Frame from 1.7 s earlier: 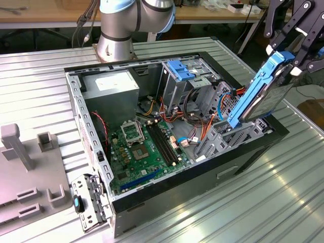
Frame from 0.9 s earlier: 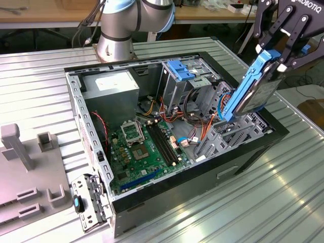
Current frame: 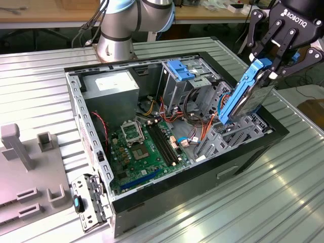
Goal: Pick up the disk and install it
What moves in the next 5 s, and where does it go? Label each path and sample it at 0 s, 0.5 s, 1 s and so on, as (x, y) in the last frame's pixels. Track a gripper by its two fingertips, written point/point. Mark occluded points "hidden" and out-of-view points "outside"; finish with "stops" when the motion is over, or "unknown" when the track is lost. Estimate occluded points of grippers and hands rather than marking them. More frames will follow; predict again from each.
hard disk in blue caddy: (257, 89) (256, 90) (254, 93) (252, 96) (251, 97) stops
gripper: (252, 74)/(262, 83) (251, 75)/(260, 85) (248, 79)/(258, 88) (247, 81)/(257, 90) (246, 82)/(256, 92) (246, 84)/(255, 93) (245, 85)/(254, 95) (244, 87)/(253, 96) (245, 85)/(254, 94) stops

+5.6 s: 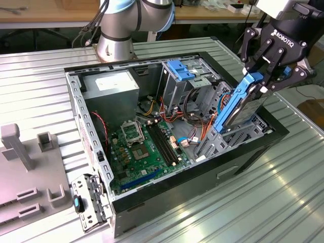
hard disk in blue caddy: (251, 100) (250, 101) (250, 103) (248, 104) (247, 107) (245, 109) (243, 113) (239, 118) (237, 121) (233, 126) (228, 133)
gripper: (246, 86)/(255, 95) (245, 87)/(254, 97) (244, 89)/(253, 98) (243, 91)/(252, 100) (242, 93)/(251, 102) (240, 96)/(249, 105) (238, 100)/(246, 109) (235, 104)/(243, 113) (233, 108)/(240, 117) (232, 109)/(240, 118) (231, 106)/(242, 120)

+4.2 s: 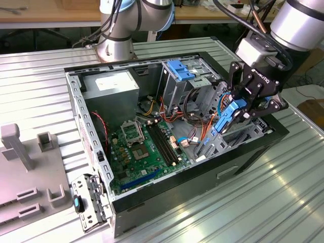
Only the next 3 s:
hard disk in blue caddy: (236, 123) (231, 129) (226, 136) (223, 140) stops
gripper: (232, 109)/(240, 118) (232, 108)/(241, 119) (231, 106)/(242, 120) (239, 111)/(242, 115) (239, 115)/(239, 115) (236, 120)/(236, 120) (237, 117)/(237, 117)

